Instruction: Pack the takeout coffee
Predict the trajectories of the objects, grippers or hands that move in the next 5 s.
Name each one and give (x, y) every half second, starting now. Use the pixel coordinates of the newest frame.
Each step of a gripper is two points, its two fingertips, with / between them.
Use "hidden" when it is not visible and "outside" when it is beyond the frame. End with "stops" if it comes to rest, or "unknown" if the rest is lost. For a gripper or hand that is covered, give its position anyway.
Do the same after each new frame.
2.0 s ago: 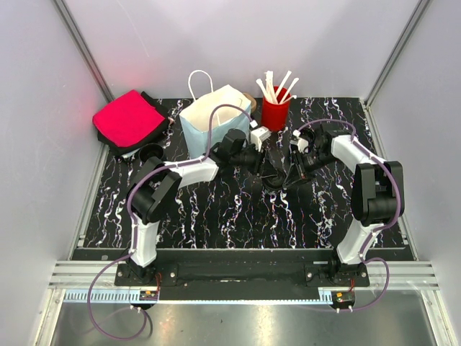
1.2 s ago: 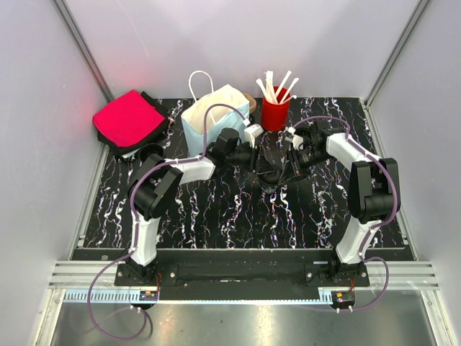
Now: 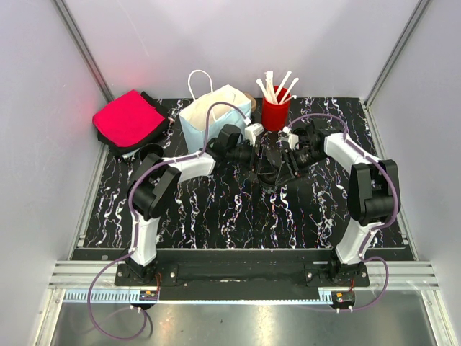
light blue paper bag: (214, 125) (214, 126) (214, 127) (214, 127) (212, 125) (205, 118) (203, 116) (205, 118) (213, 127) stops
black coffee cup: (269, 180) (270, 178) (270, 179) (270, 179) (261, 180) (249, 181) (245, 182) (245, 183) (246, 183) (248, 182) (251, 181)
black cup lid: (269, 176) (271, 178) (272, 182) (271, 184) (264, 182) (256, 184) (263, 200) (282, 213) stops
robot's left gripper: (265, 166)/(275, 171) (264, 169)/(274, 174) (266, 167)/(277, 172) (266, 168)/(276, 173) (263, 168)/(273, 172) (261, 167)/(270, 170) (261, 169)/(269, 171) (262, 165)/(272, 169) (256, 156)/(267, 168) (246, 174)/(256, 188) (246, 176)/(255, 188)
robot's right gripper: (276, 184)/(281, 183) (276, 181)/(282, 179) (277, 179)/(282, 177) (277, 179)/(284, 177) (277, 180)/(282, 178) (274, 176)/(279, 175) (274, 178)/(279, 176) (277, 184)/(283, 181) (293, 179)/(300, 176) (300, 181)/(307, 177) (299, 183)/(307, 179)

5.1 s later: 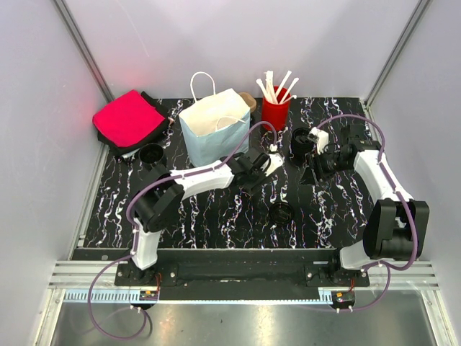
black coffee cup: (251, 181) (258, 169) (267, 154) (264, 153) (262, 152) (264, 152) (276, 155) (291, 160) (296, 164) (293, 176) (288, 180)
robot's left gripper: (247, 175)/(255, 188) (251, 160)/(262, 176) (235, 156)/(248, 175) (231, 154)/(244, 172) (232, 158)/(244, 175) (233, 159)/(244, 177) (235, 161)/(245, 179) (242, 168)/(251, 187) (243, 169)/(252, 188) stops
robot's right gripper: (300, 183)/(307, 179) (294, 162)/(301, 154) (281, 159)/(286, 143) (275, 154)/(278, 144) (273, 150)/(274, 146) (273, 144)/(273, 144) (286, 153)/(286, 153) (302, 155)/(302, 155) (305, 157)/(305, 157) (301, 171)/(301, 171) (296, 171)/(296, 171)

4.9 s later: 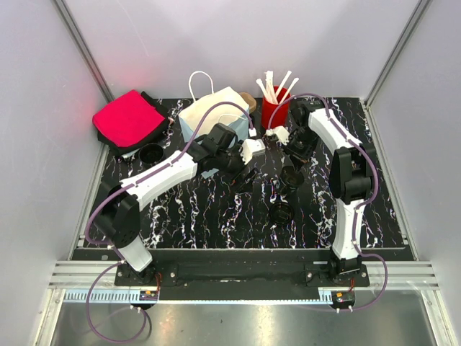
light blue paper bag: (214, 130) (214, 130) (214, 129) (214, 129) (214, 128) (214, 127) (207, 121) (200, 118) stops
robot's left gripper: (245, 171)/(253, 191) (245, 171)/(254, 191) (245, 171)/(254, 190) (251, 185)/(256, 209) (239, 176)/(242, 199) (238, 162)/(240, 184) (225, 155)/(230, 176) (210, 149)/(217, 170) (236, 176)/(234, 202) (264, 214)/(253, 238) (275, 214)/(266, 235)
robot's right gripper: (297, 172)/(297, 172) (293, 170)/(293, 169) (290, 164)/(294, 156) (309, 159)/(317, 148) (308, 170)/(318, 158) (305, 169)/(316, 157) (305, 170)/(315, 158) (305, 171)/(315, 158) (309, 171)/(324, 159) (320, 175)/(343, 164) (324, 174)/(347, 165)

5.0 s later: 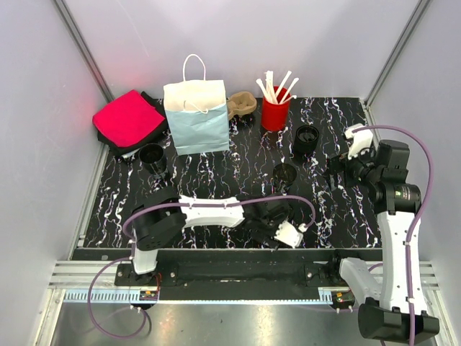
black cup lid: (281, 213) (283, 212) (283, 212) (276, 194) (271, 181) (273, 182) (273, 179) (272, 174) (271, 173) stops
robot's left gripper: (276, 214)/(266, 235) (279, 218)/(275, 228) (274, 226)/(273, 227) (277, 205)/(277, 206) (267, 193)/(266, 194) (273, 189)/(273, 189) (273, 180)/(273, 180) (273, 174)/(273, 174) (274, 173)/(274, 173) stops
robot's right gripper: (324, 174)/(347, 164) (326, 173)/(349, 164) (327, 170)/(351, 161) (322, 173)/(344, 154) (311, 176)/(325, 149) (301, 173)/(309, 149) (288, 180)/(292, 165) (284, 174)/(287, 164) (280, 169)/(283, 163) (279, 166)/(280, 164) (279, 165)/(280, 163)

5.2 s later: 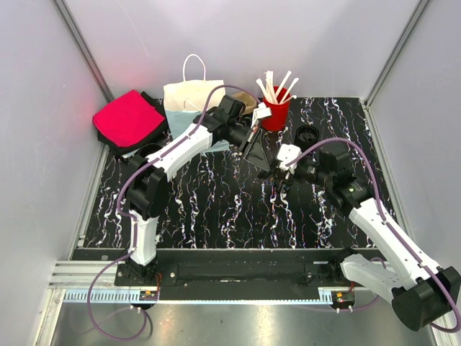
black cup lid: (268, 170) (269, 173) (269, 173) (270, 172) (271, 168) (270, 162) (268, 156) (265, 154) stops
robot's left gripper: (271, 169)/(271, 170) (271, 168)/(270, 168) (270, 166)/(268, 166) (270, 166)/(268, 166) (272, 166)/(271, 165) (272, 162)/(272, 162) (268, 152)/(268, 152) (265, 151)/(265, 151) stops
robot's right gripper: (278, 164)/(279, 162) (276, 164)/(276, 163) (276, 163)/(276, 163) (278, 162)/(278, 162) (279, 159)/(279, 159) (280, 156)/(280, 156) (278, 162)/(284, 150) (274, 157)/(278, 146) (270, 151)/(272, 141) (269, 148)/(272, 138) (268, 144)/(270, 137)

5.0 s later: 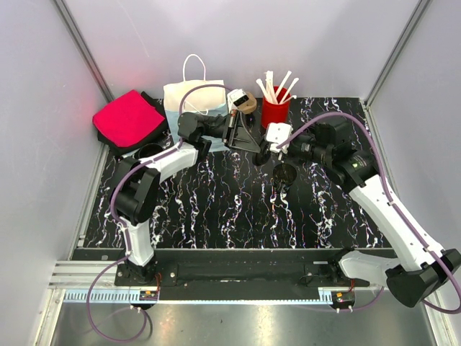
black cup lid: (262, 154) (262, 156) (270, 153) (292, 158) (294, 163) (287, 167) (284, 167) stops
robot's left gripper: (262, 150)/(262, 150) (263, 150)/(260, 148) (249, 137)/(243, 133) (240, 131)/(251, 140) (239, 155)/(256, 166) (235, 160)/(252, 172) (232, 154)/(250, 166) stops
robot's right gripper: (268, 144)/(270, 137) (268, 142)/(268, 142) (280, 139)/(280, 139) (299, 148)/(299, 148) (302, 162)/(302, 162) (295, 160)/(295, 160) (290, 159)/(290, 159) (291, 159)/(291, 159) (292, 163)/(292, 163) stops

